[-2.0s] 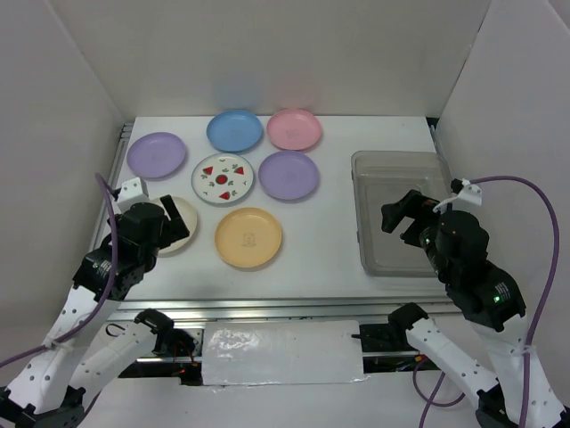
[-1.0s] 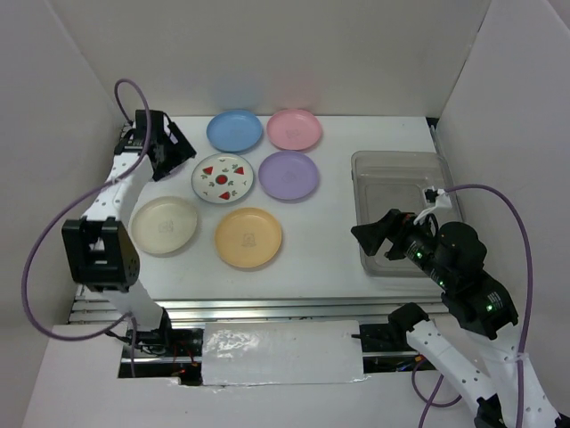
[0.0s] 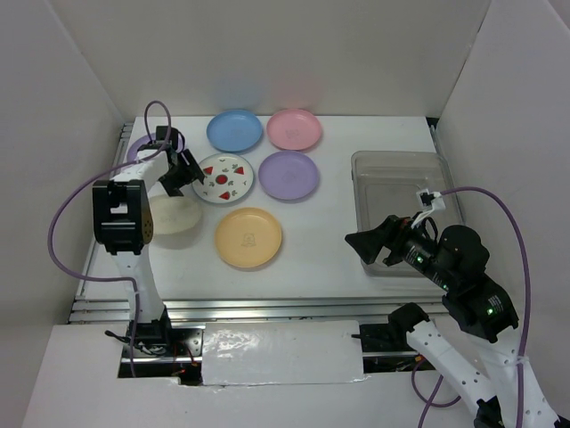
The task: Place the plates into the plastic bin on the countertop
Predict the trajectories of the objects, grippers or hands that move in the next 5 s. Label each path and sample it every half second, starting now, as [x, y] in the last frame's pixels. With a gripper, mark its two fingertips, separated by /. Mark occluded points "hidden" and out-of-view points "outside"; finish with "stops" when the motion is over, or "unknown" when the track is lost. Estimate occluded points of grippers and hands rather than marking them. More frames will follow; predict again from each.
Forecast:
watermelon pattern plate: [223, 178] [223, 178] [223, 178] [223, 178] [226, 175] [223, 168] [234, 170] [250, 180] [265, 181] [316, 189] [360, 198]
robot's left gripper: [182, 194]/[201, 182] [179, 186]/[199, 174] [180, 167]/[202, 156] [189, 188]/[204, 181] [198, 183]/[198, 183] [192, 166]/[192, 166] [201, 170]/[201, 170] [214, 178]/[214, 178] [209, 182]/[221, 175] [181, 184]/[206, 177] [187, 217]/[211, 212]
robot's right gripper: [347, 234]/[370, 231] [345, 234]/[368, 231] [346, 234]/[369, 231] [345, 234]/[368, 231] [345, 235]/[369, 231] [331, 226]/[354, 226] [302, 190]/[321, 194] [281, 187]/[293, 191] [288, 187]/[289, 188] [402, 211]/[404, 213] [416, 230]/[417, 233]

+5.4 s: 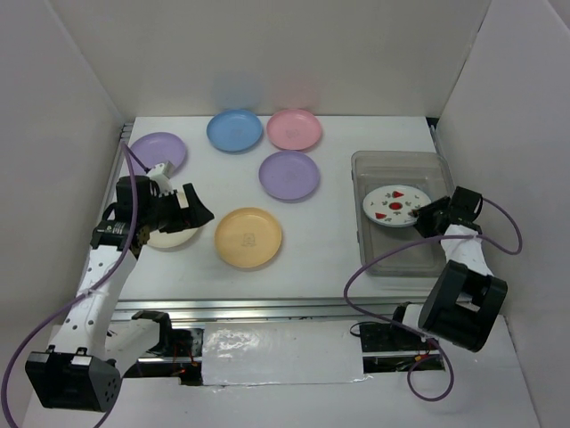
orange plate: [248, 237] [248, 237] [248, 237] [248, 237] [247, 237] [251, 223] [391, 188] [391, 206] stops
robot's left gripper: [188, 220]/[213, 215] [184, 221]/[209, 215] [161, 224]/[189, 213] [141, 231]/[169, 215] [141, 231]/[169, 215] [141, 230]/[169, 214] [145, 229]/[173, 214] [152, 228]/[181, 215] [150, 229]/[178, 215] [124, 240]/[151, 218] [122, 240]/[149, 217]
robot's right gripper: [410, 211]/[415, 224] [407, 167]/[424, 193] [324, 176]/[350, 188] [269, 226]/[297, 228] [275, 233]/[282, 234] [284, 226]/[284, 226] [413, 208]/[413, 208] [411, 220]/[414, 225] [402, 185]/[421, 211] [250, 198]/[279, 204] [193, 218]/[218, 224]

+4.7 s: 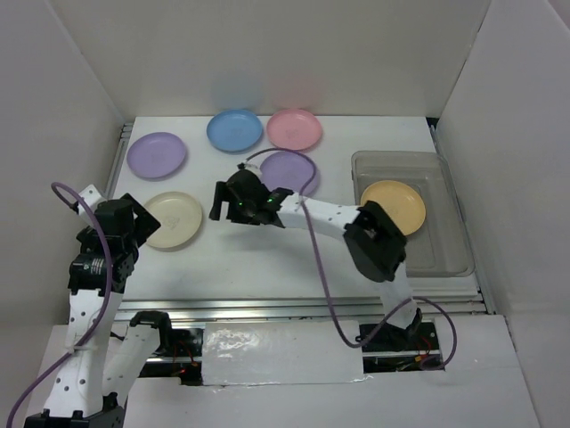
cream plate: [169, 219] [169, 219] [172, 219] [173, 217] [188, 225] [283, 197] [381, 173] [395, 197] [393, 207] stops
robot's left gripper: [121, 240]/[148, 217] [124, 238]/[151, 216] [125, 237]/[152, 216] [126, 237]/[153, 215] [125, 237]/[152, 215] [127, 235]/[154, 215] [136, 231]/[164, 213] [142, 230]/[170, 214] [144, 229]/[172, 214] [212, 228]/[233, 215] [246, 192]/[265, 179]
robot's right gripper: [212, 215]/[240, 218] [187, 213]/[210, 219] [202, 218]/[209, 220] [199, 219]/[207, 222] [208, 224]/[208, 224] [302, 175]/[302, 175] [420, 219]/[420, 219] [414, 219]/[414, 219] [411, 197]/[424, 224] [362, 186]/[384, 201] [341, 221]/[359, 227]

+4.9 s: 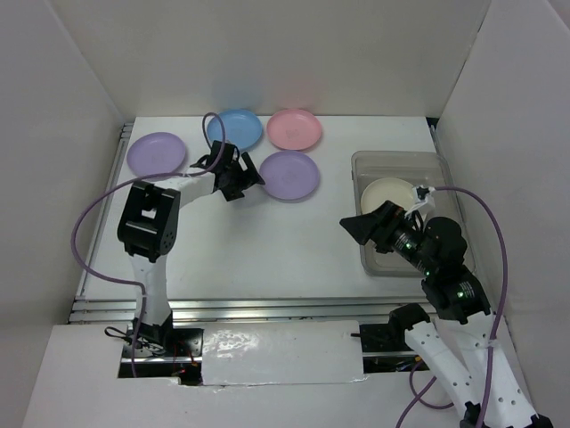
purple plate: [289, 175] [287, 177] [278, 196] [271, 208] [275, 214] [362, 173] [392, 200] [396, 206] stops
robot's left gripper: [244, 195]/[263, 183] [257, 186]/[261, 184] [249, 198]/[249, 198] [235, 210]/[235, 210] [232, 216]/[232, 216] [183, 212]/[215, 205] [172, 233]/[204, 231] [168, 229]/[200, 223] [170, 206]/[192, 187] [167, 200]/[174, 176] [155, 182]/[159, 159]
robot's right gripper: [342, 220]/[360, 226] [341, 225]/[359, 229] [333, 221]/[352, 228] [303, 214]/[325, 218] [303, 209]/[304, 209] [385, 190]/[386, 191] [417, 221]/[417, 222] [418, 186]/[432, 214] [379, 190]/[399, 211] [322, 231]/[334, 227] [313, 247]/[323, 241]

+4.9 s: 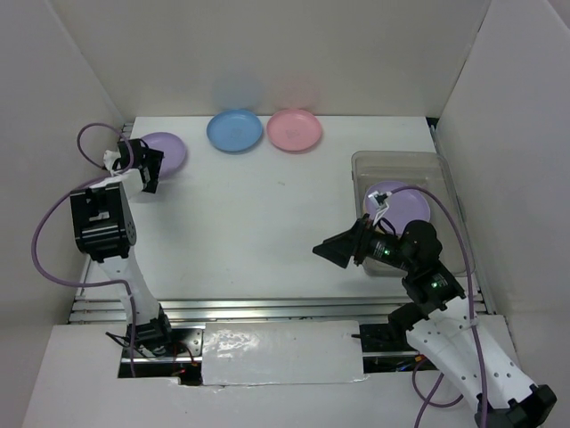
purple plate: [157, 155] [157, 155] [182, 168] [255, 201] [290, 213] [375, 203] [398, 208] stops
robot's left gripper: [155, 181]/[160, 158] [155, 180]/[156, 175] [160, 187]/[160, 187] [236, 216]/[236, 216] [232, 228]/[242, 224] [190, 228]/[217, 217] [189, 236]/[217, 227] [197, 233]/[224, 223] [199, 188]/[215, 168] [214, 153]/[227, 135] [217, 147]/[217, 147]
robot's right gripper: [313, 247]/[323, 241] [316, 244]/[327, 238] [322, 228]/[339, 225] [309, 198]/[337, 201] [306, 212]/[306, 212] [417, 214]/[417, 214] [409, 204]/[420, 231] [419, 194]/[432, 221] [349, 207]/[367, 212] [329, 242]/[342, 237] [331, 240]/[346, 235]

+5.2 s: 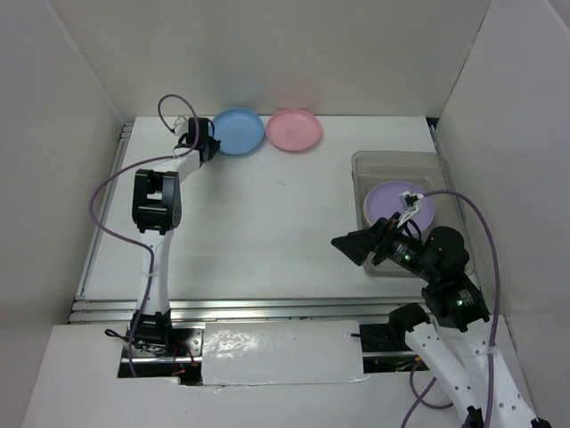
blue plate: [236, 132] [260, 190] [271, 218] [347, 192] [390, 190] [399, 205] stops
pink plate: [294, 130] [294, 130] [294, 130] [294, 130] [294, 130] [294, 130] [294, 130] [294, 130] [296, 133] [282, 158] [268, 204]
robot's left gripper: [216, 148]/[216, 148] [227, 184]/[227, 184] [240, 217]/[240, 217] [216, 219]/[244, 211] [206, 236]/[234, 230] [211, 237]/[238, 231] [247, 179]/[265, 164] [269, 146]/[282, 132] [273, 146]/[273, 146] [247, 165]/[247, 165] [233, 213]/[233, 213]
robot's right gripper: [333, 238]/[348, 233] [318, 213]/[338, 219] [294, 216]/[308, 219] [359, 196]/[361, 197] [428, 225]/[430, 230] [428, 192]/[441, 221] [364, 205]/[380, 217] [346, 231]/[362, 235] [353, 234]/[370, 232] [334, 211]/[354, 219] [298, 199]/[319, 206]

